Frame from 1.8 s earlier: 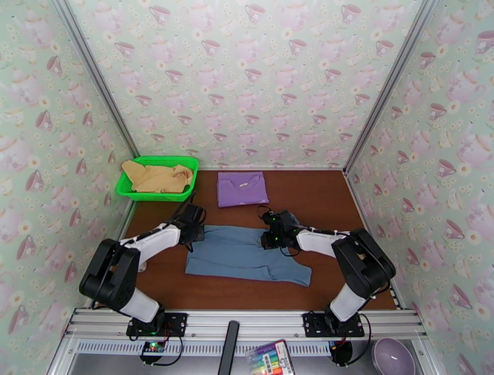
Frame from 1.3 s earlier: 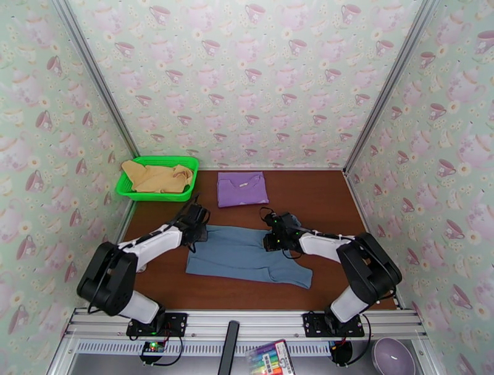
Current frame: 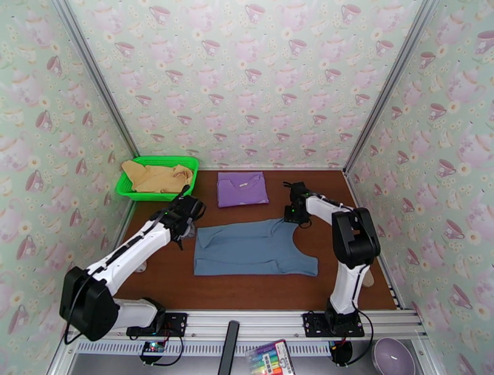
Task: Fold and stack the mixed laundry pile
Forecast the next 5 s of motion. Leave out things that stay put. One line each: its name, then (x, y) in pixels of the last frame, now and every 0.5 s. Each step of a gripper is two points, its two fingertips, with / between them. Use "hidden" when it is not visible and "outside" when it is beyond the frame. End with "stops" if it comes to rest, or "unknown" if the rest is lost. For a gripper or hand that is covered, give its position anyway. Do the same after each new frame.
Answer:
blue shirt: (252, 248) (257, 244) (257, 244) (257, 244) (256, 244) (255, 245) (262, 244) (271, 243) stops
left gripper: (192, 228)/(188, 237) (200, 231)/(197, 241) (204, 229)/(201, 238) (207, 229)/(204, 235) (205, 231)/(204, 233) (205, 232)/(204, 235) (217, 224)/(215, 226) (251, 218)/(249, 220) (262, 220)/(260, 222) (261, 215)/(256, 222) (244, 232)/(239, 238)
right gripper: (286, 218)/(288, 221) (289, 203)/(291, 205) (247, 239)/(246, 250) (210, 270)/(205, 288) (201, 270)/(197, 283) (199, 275)/(198, 278) (221, 270)/(221, 273) (264, 271)/(265, 274) (271, 269)/(273, 275) (286, 256)/(293, 275) (259, 257)/(260, 265)

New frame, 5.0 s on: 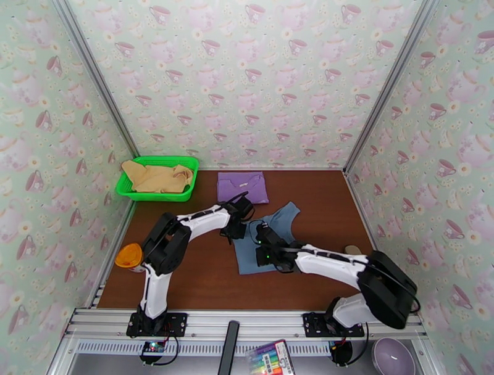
blue shirt: (272, 243) (268, 246) (265, 249) (262, 252) (256, 247) (250, 243) (249, 242) (249, 242) (249, 242) (249, 242) (249, 237)
left gripper: (244, 232)/(239, 238) (240, 233)/(237, 238) (237, 234)/(234, 238) (233, 235)/(232, 238) (235, 225)/(233, 228) (237, 215)/(234, 219) (230, 210)/(230, 225) (220, 236)/(222, 260) (219, 268)/(216, 281) (220, 275)/(220, 279) (221, 266)/(220, 269)
right gripper: (259, 257)/(260, 265) (261, 248)/(262, 255) (263, 240)/(264, 244) (265, 231)/(266, 234) (264, 231)/(264, 235) (263, 231)/(262, 235) (279, 215)/(272, 231) (292, 234)/(288, 258) (285, 264)/(291, 280) (283, 273)/(285, 277) (280, 261)/(281, 264)

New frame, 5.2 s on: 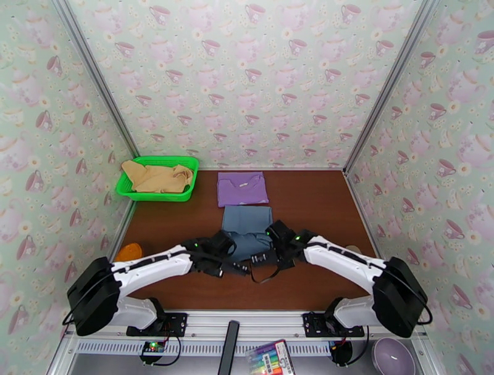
blue shirt: (249, 235) (249, 225) (249, 224) (249, 222) (249, 221) (249, 221) (249, 221) (249, 221) (250, 223) (247, 199) (239, 184)
left gripper: (220, 260)/(219, 263) (223, 218)/(222, 221) (227, 207)/(226, 213) (231, 196)/(230, 205) (233, 189)/(233, 201) (231, 203)/(230, 213) (229, 215)/(229, 224) (230, 218)/(229, 222) (233, 220)/(233, 223) (226, 196)/(226, 198) (221, 180)/(221, 182)
right gripper: (279, 255)/(280, 258) (276, 220)/(276, 223) (274, 206)/(274, 213) (273, 192)/(271, 203) (271, 184)/(269, 197) (268, 200)/(267, 211) (266, 214)/(265, 222) (266, 216)/(266, 221) (268, 220)/(268, 222) (267, 193)/(267, 195) (258, 178)/(258, 181)

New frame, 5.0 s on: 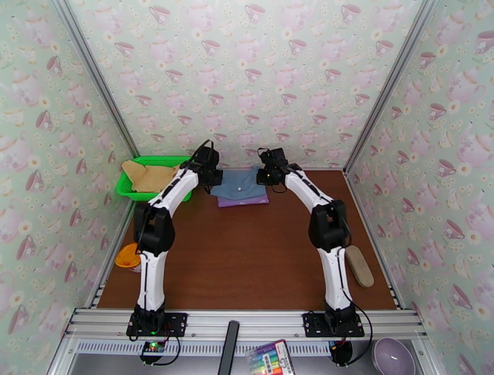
tan garment: (158, 177) (158, 177) (158, 177) (158, 177) (158, 177) (158, 178) (158, 178) (163, 162) (172, 161) (203, 204) (223, 237)
left gripper: (221, 180)/(221, 182) (224, 187)/(224, 191) (213, 160)/(212, 169) (190, 156)/(188, 166) (169, 170)/(166, 178) (169, 180)/(166, 187) (167, 182)/(165, 186) (156, 155)/(155, 158) (159, 144)/(158, 148) (186, 185)/(186, 188) (197, 215)/(198, 219)
right gripper: (258, 178)/(258, 181) (256, 183)/(256, 186) (268, 167)/(268, 174) (274, 182)/(274, 190) (273, 211)/(274, 219) (268, 218)/(268, 224) (267, 218)/(268, 224) (269, 220)/(270, 227) (268, 221)/(259, 235) (259, 216)/(248, 241) (254, 219)/(245, 247)

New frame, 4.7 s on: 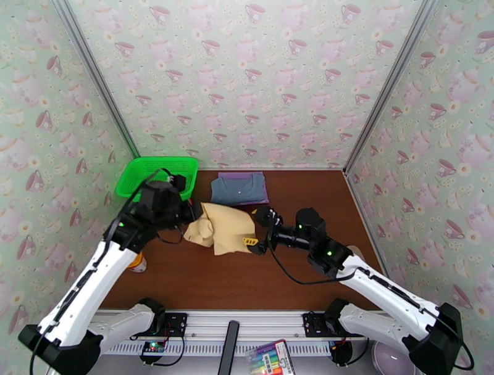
tan garment: (221, 228) (225, 243) (229, 258) (230, 261) (230, 261) (229, 259) (228, 259) (228, 259) (228, 251) (226, 238) (229, 236)
left gripper: (201, 208)/(201, 211) (195, 220)/(195, 224) (189, 231)/(190, 237) (189, 231)/(188, 239) (188, 228)/(186, 235) (185, 224)/(184, 227) (185, 223)/(184, 226) (185, 223)/(184, 225) (180, 214)/(180, 216) (172, 199)/(173, 202) (169, 194)/(171, 198)
right gripper: (254, 213)/(245, 241) (254, 223)/(245, 250) (254, 234)/(244, 258) (253, 237)/(243, 261) (254, 236)/(244, 260) (239, 259)/(235, 283) (235, 276)/(232, 292) (232, 292)/(231, 299) (243, 278)/(242, 282) (263, 244)/(262, 248) (281, 225)/(282, 229)

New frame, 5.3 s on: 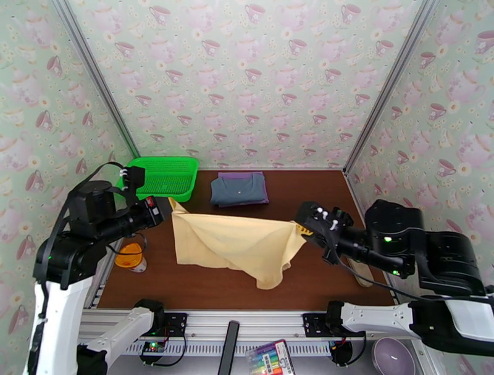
tan garment: (235, 243) (241, 238) (244, 190) (247, 186) (252, 211) (256, 237) (260, 245) (263, 240) (266, 237) stops
left gripper: (171, 201)/(172, 204) (172, 198)/(174, 201) (186, 161)/(187, 164) (196, 161)/(197, 166) (203, 187)/(203, 194) (210, 213)/(210, 222) (218, 219)/(217, 228) (228, 210)/(226, 219) (237, 204)/(235, 212) (240, 206)/(238, 212) (242, 209)/(241, 213)
right gripper: (297, 225)/(298, 229) (303, 207)/(304, 211) (294, 155)/(295, 159) (290, 153)/(291, 160) (289, 185)/(290, 197) (288, 217)/(288, 233) (289, 227)/(290, 245) (291, 223)/(293, 240) (294, 219)/(296, 235) (296, 218)/(298, 233) (298, 217)/(300, 230)

